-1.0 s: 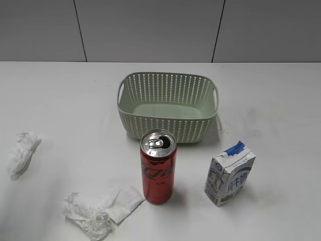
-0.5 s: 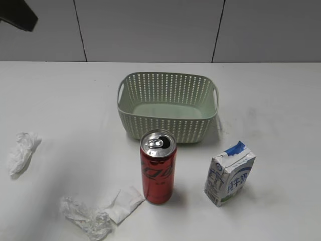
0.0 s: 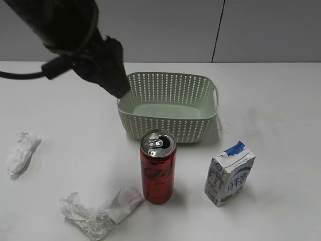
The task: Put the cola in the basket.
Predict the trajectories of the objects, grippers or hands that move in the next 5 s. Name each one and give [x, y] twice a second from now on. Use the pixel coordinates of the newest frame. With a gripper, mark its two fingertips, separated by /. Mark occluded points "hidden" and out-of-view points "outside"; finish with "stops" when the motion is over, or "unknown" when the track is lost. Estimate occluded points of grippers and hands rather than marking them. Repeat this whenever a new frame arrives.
red cola can: [158, 167] [158, 166] [158, 165] [150, 170] [137, 109] [132, 36] [142, 52] [152, 72] [163, 92] stops
large crumpled white tissue: [101, 212] [101, 212] [101, 212] [98, 213] [95, 215] stops
robot's left gripper: [94, 72]/[115, 90] [147, 132]/[165, 161] [147, 136]/[162, 165] [142, 144]/[154, 168] [122, 90]/[135, 117] [109, 2]/[126, 29] [146, 39]/[167, 52] [152, 81]/[170, 93] [143, 66]/[167, 75] [84, 12]/[112, 15] outside/[24, 3]

